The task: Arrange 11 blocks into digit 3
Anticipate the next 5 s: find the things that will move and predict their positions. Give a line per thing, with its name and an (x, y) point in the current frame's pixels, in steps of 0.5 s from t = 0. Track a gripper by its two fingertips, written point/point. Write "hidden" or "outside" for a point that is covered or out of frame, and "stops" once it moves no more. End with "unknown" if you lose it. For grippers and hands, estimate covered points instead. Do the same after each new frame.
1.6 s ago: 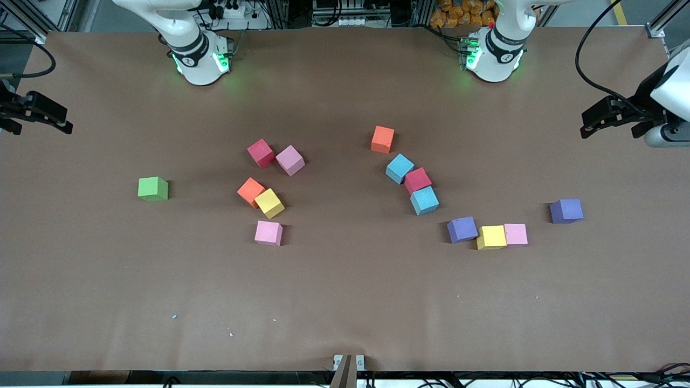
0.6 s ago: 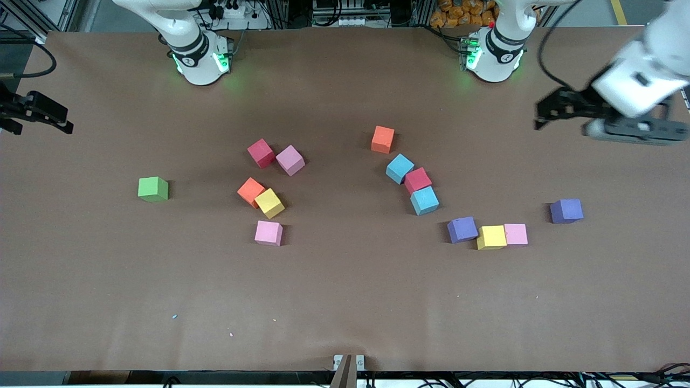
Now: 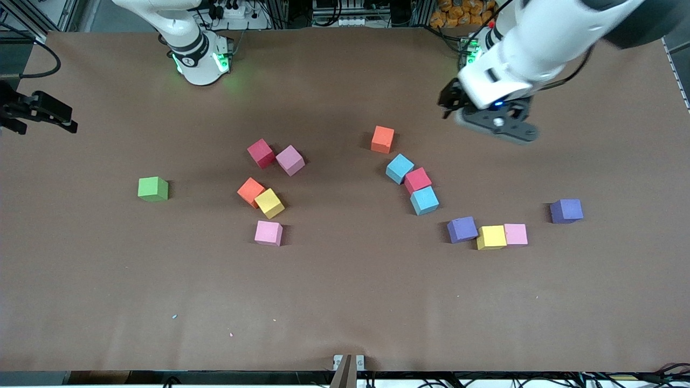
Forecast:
orange cube: (382, 139) (382, 139) (382, 139) (382, 139) (382, 139) (382, 139) (381, 139) (364, 139) (358, 138) (353, 137) (348, 136)
robot's left gripper: (446, 118)/(487, 129) (392, 118)/(427, 128) (380, 126)/(410, 133) (371, 126)/(398, 132) (372, 131)/(398, 136) (369, 133)/(395, 137) (370, 136)/(386, 137) (354, 133)/(369, 134) (342, 125)/(357, 126) (341, 131)/(355, 132) (340, 132)/(354, 133)
robot's right gripper: (28, 130)/(75, 129) (53, 139)/(99, 135) (111, 149)/(152, 139) (185, 176)/(220, 161) (244, 184)/(272, 167) (267, 174)/(290, 155) (277, 167)/(298, 149) (279, 167)/(298, 149) (281, 165)/(296, 152) (280, 166)/(290, 152) (281, 161)/(286, 146)

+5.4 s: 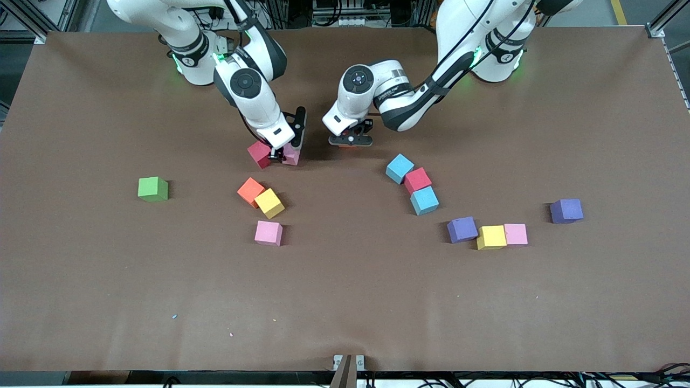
pink cube: (290, 153) (293, 148) (292, 146) (298, 141) (308, 131) (320, 126) (325, 130) (328, 132) stops
robot's left gripper: (340, 132)/(354, 133) (337, 132)/(357, 132) (334, 135)/(360, 134) (340, 141)/(367, 138) (384, 177)/(410, 165) (395, 180)/(416, 162) (394, 178)/(413, 158) (392, 177)/(410, 158) (393, 176)/(410, 156) (392, 177)/(409, 157) (394, 175)/(405, 161)
robot's right gripper: (283, 160)/(285, 144) (288, 155)/(289, 139) (286, 153)/(287, 137) (293, 148)/(293, 133) (306, 135)/(307, 120) (314, 133)/(314, 118) (320, 138)/(321, 123) (323, 140)/(323, 125) stops

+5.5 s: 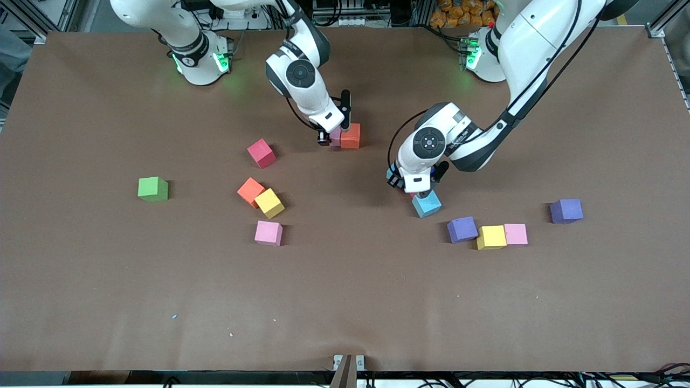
light blue cube: (400, 171) (399, 171) (396, 170) (391, 164) (386, 157) (383, 152) (378, 146) (374, 141) (371, 138) stops
robot's left gripper: (394, 178)/(404, 165) (395, 179)/(402, 164) (394, 178)/(399, 161) (389, 172)/(392, 155) (383, 164)/(383, 148) (382, 160)/(381, 144) (379, 156)/(378, 140) (371, 147)/(370, 132) (371, 147)/(370, 131) stops
robot's right gripper: (328, 142)/(328, 127) (328, 142)/(329, 127) (329, 143)/(330, 128) (329, 144)/(330, 128) (328, 149)/(329, 125) (330, 148)/(331, 123) (328, 142)/(328, 117) (301, 155)/(305, 128) (248, 175)/(260, 149) (240, 159)/(265, 144) (245, 147)/(270, 134)

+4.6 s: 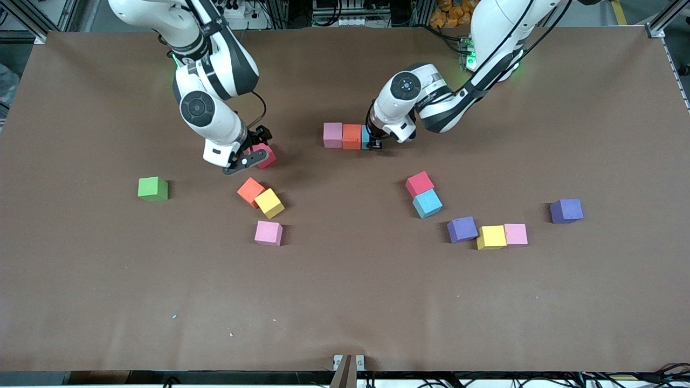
crimson cube: (261, 153) (261, 153) (261, 153) (261, 153) (261, 153) (261, 153) (261, 153) (261, 153) (262, 152) (266, 149) (278, 145)
robot's left gripper: (369, 145)/(368, 129) (367, 142)/(366, 126) (368, 146)/(367, 122) (366, 145)/(365, 120) (365, 139)/(365, 113) (377, 164)/(383, 136) (406, 195)/(424, 172) (410, 195)/(435, 181) (408, 193)/(433, 181) (410, 191)/(433, 179) (414, 193)/(429, 185)
robot's right gripper: (239, 155)/(265, 143) (248, 148)/(271, 133) (251, 152)/(272, 134) (253, 154)/(273, 137) (253, 155)/(273, 138) (252, 153)/(273, 135) (248, 156)/(269, 138) (248, 161)/(268, 144) (251, 159)/(264, 149) (257, 151)/(270, 143) (269, 143)/(283, 137)

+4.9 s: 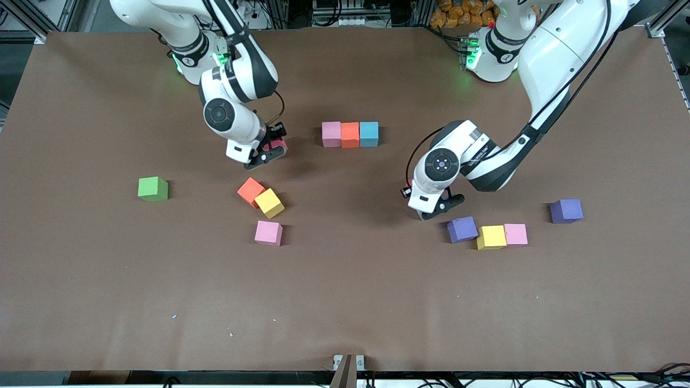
crimson cube: (275, 145) (289, 144) (308, 146) (324, 155) (332, 155) stops
crimson cube: (419, 188) (419, 197) (416, 194) (414, 179) (410, 166) stops
robot's left gripper: (414, 191)/(428, 183) (417, 200)/(431, 189) (415, 199)/(427, 186) (415, 188)/(424, 172) (409, 173)/(418, 156) stops
robot's right gripper: (266, 145)/(280, 138) (279, 141)/(295, 138) (298, 143)/(314, 140) (314, 154)/(330, 152) (324, 154)/(339, 152) stops

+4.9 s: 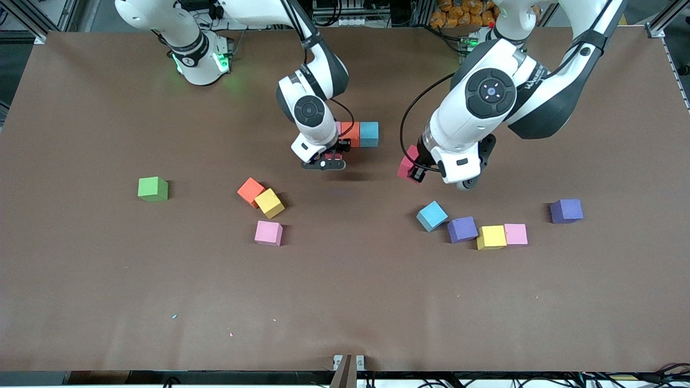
robot's right gripper: (324, 152)/(340, 152) (324, 152)/(340, 152) (321, 152)/(340, 152) (316, 152)/(342, 152) (316, 149)/(344, 149) (293, 168)/(322, 164) (268, 191)/(295, 177) (251, 208)/(276, 191) (254, 210)/(278, 193) (257, 211)/(280, 194) (264, 209)/(279, 197)

